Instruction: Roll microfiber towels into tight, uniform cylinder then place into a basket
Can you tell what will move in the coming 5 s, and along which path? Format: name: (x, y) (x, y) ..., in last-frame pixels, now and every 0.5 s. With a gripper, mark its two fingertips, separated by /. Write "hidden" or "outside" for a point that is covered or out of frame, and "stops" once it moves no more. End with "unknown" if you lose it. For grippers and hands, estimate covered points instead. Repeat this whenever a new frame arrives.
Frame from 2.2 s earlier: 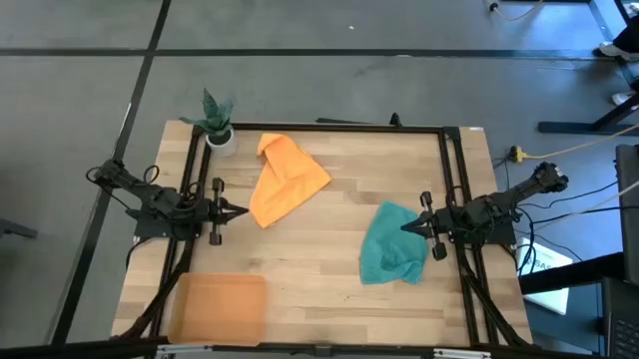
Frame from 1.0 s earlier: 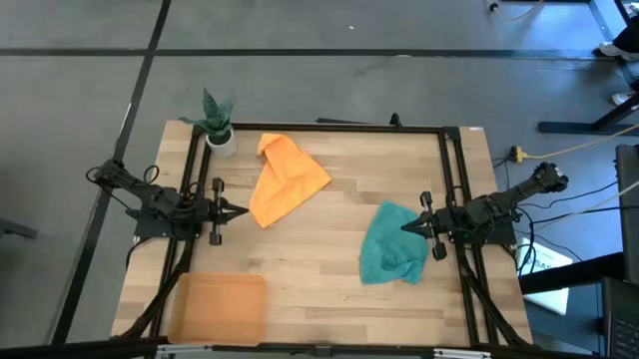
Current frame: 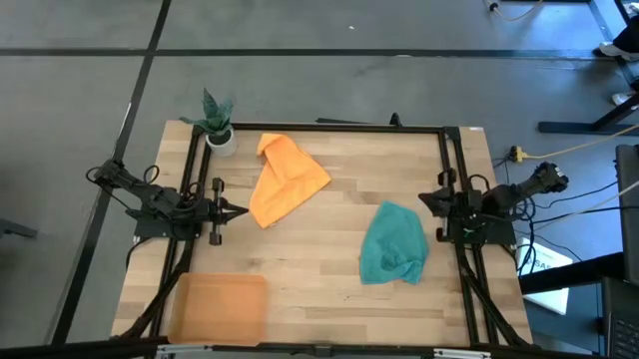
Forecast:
robot's left gripper: (249, 211)/(249, 211) (249, 208)/(249, 208) (234, 186)/(234, 186) (234, 163)/(234, 163) (253, 171)/(253, 171) (260, 196)/(260, 196) stops
robot's right gripper: (419, 194)/(419, 194) (429, 167)/(429, 167) (428, 168)/(428, 168) (429, 159)/(429, 159) (398, 163)/(398, 163) (365, 172)/(365, 171) (346, 176)/(350, 170) (325, 184)/(331, 179) (329, 179)/(336, 176) (327, 178)/(334, 176) (326, 181)/(332, 180)

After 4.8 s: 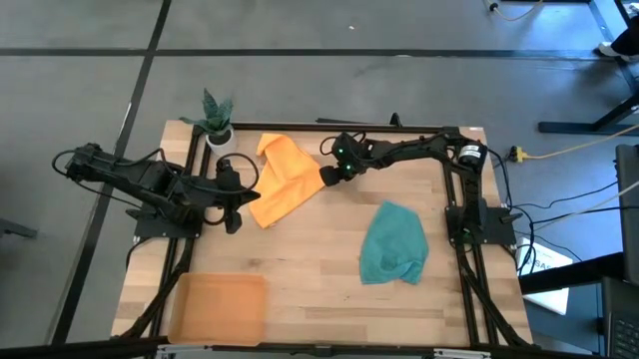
orange microfiber towel: (286, 181) (287, 181) (296, 185) (312, 191) (317, 194) stops
robot's left gripper: (260, 196)/(260, 196) (260, 196)/(260, 196) (260, 196)/(260, 196) (261, 195)/(261, 195) (272, 213)/(272, 213) (276, 230)/(276, 230) (278, 224)/(278, 229) (286, 232)/(285, 238) (290, 241)/(289, 246) stops
robot's right gripper: (326, 181)/(332, 179) (330, 181)/(330, 181) (340, 184)/(340, 184) (360, 198)/(360, 198) stops

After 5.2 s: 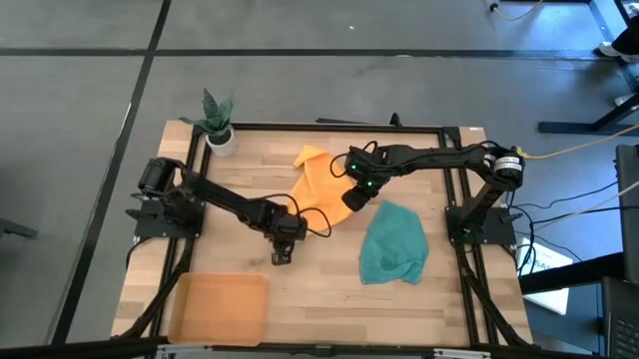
orange microfiber towel: (319, 194) (315, 177) (311, 160) (308, 145) (312, 145) (315, 156) (319, 186) (322, 209) (321, 209) stops
robot's left gripper: (286, 243)/(286, 243) (291, 214)/(291, 214) (273, 150)/(273, 150) (257, 106)/(257, 106) (263, 100)/(263, 100) (275, 172)/(275, 172) (277, 208)/(277, 208) (272, 229)/(272, 229) (274, 221)/(274, 221) (274, 203)/(274, 203) (276, 192)/(276, 192)
robot's right gripper: (356, 201)/(356, 201) (349, 181)/(349, 181) (343, 134)/(343, 134) (359, 103)/(359, 103) (367, 104)/(367, 104) (374, 153)/(374, 153) (375, 185)/(375, 185) (374, 210)/(374, 210) (369, 198)/(369, 198) (360, 183)/(360, 183) (360, 178)/(360, 178)

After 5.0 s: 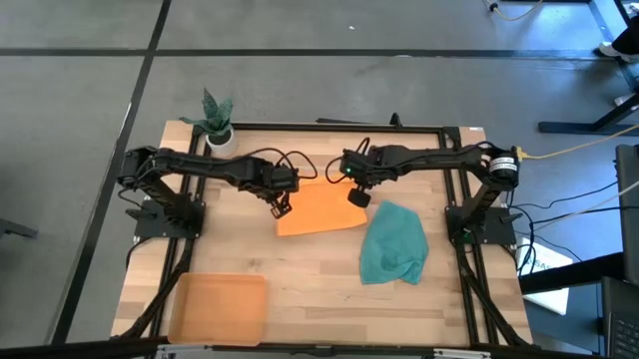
robot's left gripper: (276, 192)/(276, 192) (281, 183)/(282, 185) (281, 181)/(284, 185) (289, 197)/(291, 201) (285, 204)/(287, 208) (281, 216)/(283, 221) (282, 227)/(283, 231) (282, 227)/(284, 231) (283, 232)/(285, 237) (298, 246)/(299, 251) (301, 243)/(302, 248)
robot's right gripper: (360, 178)/(360, 178) (360, 177)/(361, 174) (353, 186)/(357, 179) (358, 210)/(361, 204) (356, 219)/(359, 213) (357, 208)/(361, 201) (353, 201)/(357, 194) (352, 219)/(352, 212) (352, 220)/(353, 212) (342, 199)/(344, 192) (340, 184)/(342, 177)

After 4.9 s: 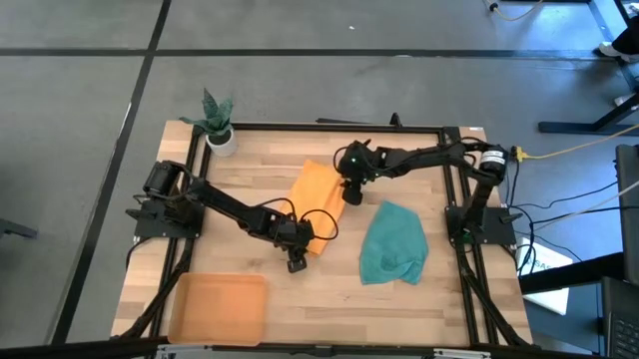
robot's left gripper: (303, 247)/(304, 251) (292, 234)/(293, 239) (277, 216)/(280, 220) (283, 224)/(285, 228) (293, 233)/(295, 237) (308, 243)/(309, 248) (304, 241)/(306, 246) (299, 230)/(300, 235) (279, 223)/(281, 228) stops
robot's right gripper: (340, 186)/(342, 178) (337, 200)/(336, 192) (334, 211)/(333, 203) (336, 197)/(337, 189) (339, 192)/(340, 184) (335, 184)/(336, 176) (337, 179)/(338, 170) (342, 213)/(338, 204) (345, 235)/(339, 228) (338, 250)/(332, 243) (334, 253)/(328, 246)

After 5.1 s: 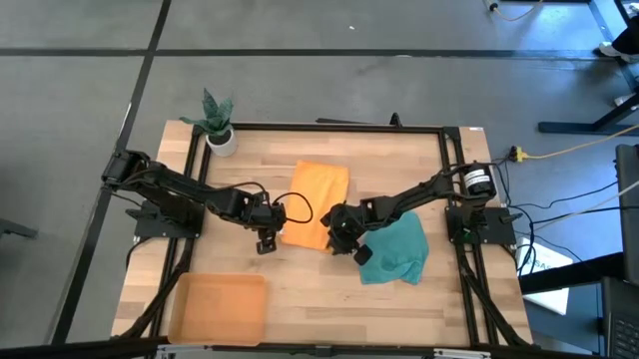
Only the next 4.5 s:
robot's left gripper: (276, 224)/(277, 229) (280, 225)/(280, 230) (282, 228)/(281, 233) (283, 231)/(281, 236) (285, 231)/(283, 236) (284, 230)/(281, 235) (283, 230)/(281, 235) (279, 236)/(279, 236) (282, 237)/(282, 237) (280, 221)/(280, 221)
robot's right gripper: (334, 252)/(328, 246) (331, 248)/(330, 248) (330, 246)/(330, 246) (327, 237)/(327, 237) (325, 234)/(325, 234) (325, 235)/(325, 235) (324, 235)/(324, 235) (326, 234)/(326, 234) (333, 232)/(333, 232) (333, 218)/(333, 218)

